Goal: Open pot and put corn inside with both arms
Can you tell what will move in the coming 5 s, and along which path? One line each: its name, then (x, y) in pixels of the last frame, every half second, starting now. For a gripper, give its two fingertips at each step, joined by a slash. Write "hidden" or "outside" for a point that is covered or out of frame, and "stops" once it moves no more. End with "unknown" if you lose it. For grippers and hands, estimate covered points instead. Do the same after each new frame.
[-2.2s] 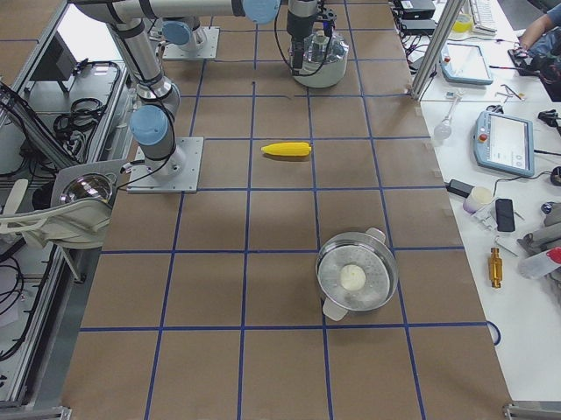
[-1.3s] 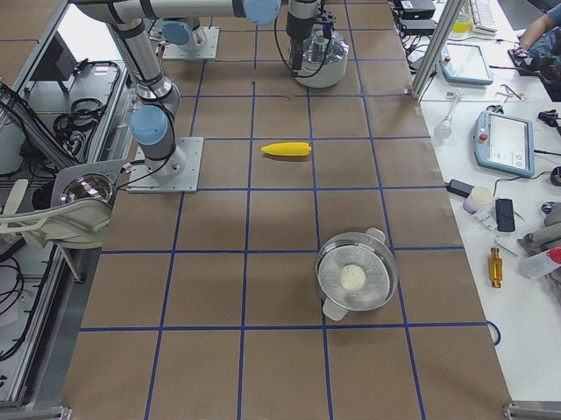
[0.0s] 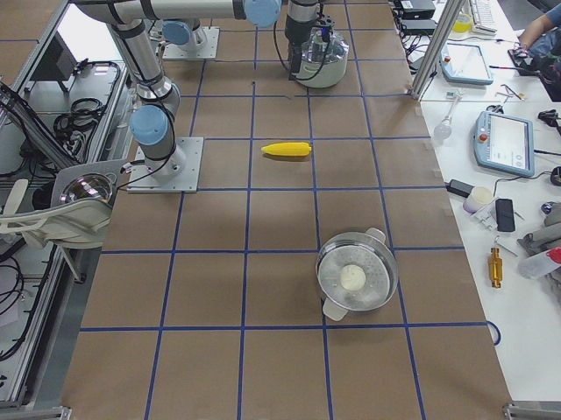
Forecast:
yellow corn cob: (287, 150) (287, 150) (287, 150) (287, 150) (287, 150) (287, 150) (287, 150) (287, 150) (287, 150) (292, 142) (305, 122)
glass pot lid: (318, 45) (318, 45) (318, 45) (318, 45) (318, 45) (318, 41) (318, 27) (317, 13) (316, 7) (314, 12) (311, 19)
left gripper: (294, 78)/(294, 71) (294, 78)/(294, 71) (294, 78)/(294, 71) (295, 82)/(295, 75) (296, 86)/(296, 79) (296, 95)/(297, 87) (294, 119)/(295, 110) (293, 143)/(293, 133) (292, 155)/(292, 146) (297, 148)/(297, 140) (310, 128)/(310, 120)
right gripper: (318, 39)/(318, 33) (318, 40)/(318, 34) (318, 40)/(318, 35) (318, 40)/(318, 35) (318, 40)/(318, 36) (318, 40)/(318, 36) outside outside outside (314, 7)/(314, 3) (311, 15)/(311, 11)

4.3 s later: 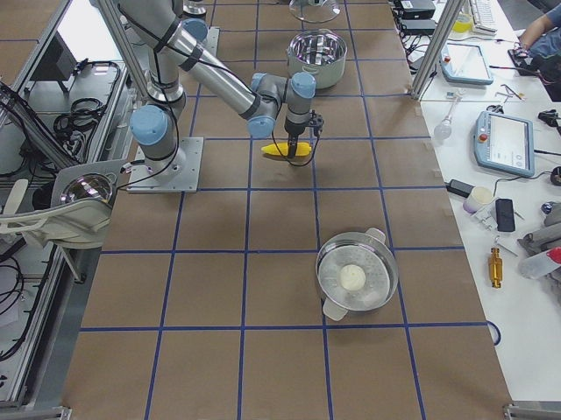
yellow corn cob: (287, 150) (300, 130) (313, 110) (320, 83) (324, 54) (323, 41) (319, 43) (319, 53) (319, 59) stops
glass pot lid: (315, 9) (312, 17) (310, 24) stops
left gripper: (292, 156)/(292, 147) (305, 135)/(305, 127) (319, 115)/(319, 108) (325, 88)/(325, 81) (329, 59)/(329, 52) (329, 45)/(329, 39) (326, 44)/(326, 38) (329, 39)/(329, 32) (326, 42)/(326, 36) (315, 56)/(315, 49) (304, 69)/(304, 62)
right gripper: (315, 3)/(315, 0) (312, 12)/(312, 8) (310, 20)/(310, 16) stops

